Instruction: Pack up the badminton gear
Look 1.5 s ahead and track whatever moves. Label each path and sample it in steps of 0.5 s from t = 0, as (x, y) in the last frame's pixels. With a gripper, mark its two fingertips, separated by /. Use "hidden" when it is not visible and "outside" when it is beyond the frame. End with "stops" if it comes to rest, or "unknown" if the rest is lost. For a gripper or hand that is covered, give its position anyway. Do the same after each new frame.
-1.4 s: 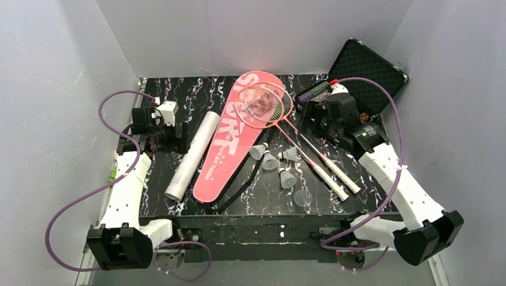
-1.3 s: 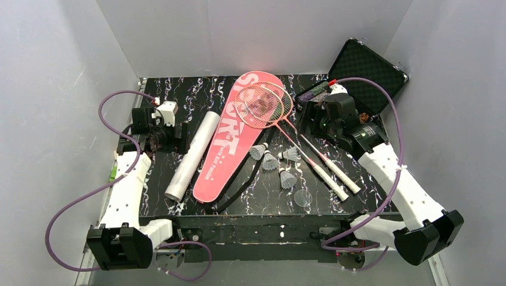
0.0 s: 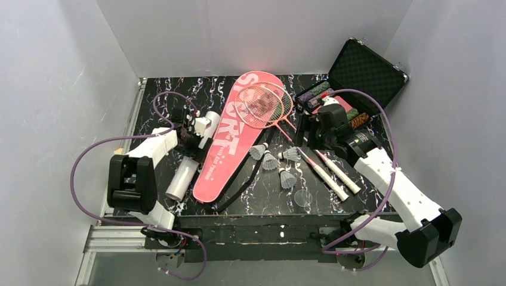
robot's left gripper: (187, 152)/(204, 162) (190, 154)/(197, 160) (184, 153)/(192, 160) (182, 159)/(190, 166)
robot's right gripper: (294, 139)/(314, 141) (274, 147)/(294, 145) (259, 152)/(275, 146) (258, 152)/(269, 148)

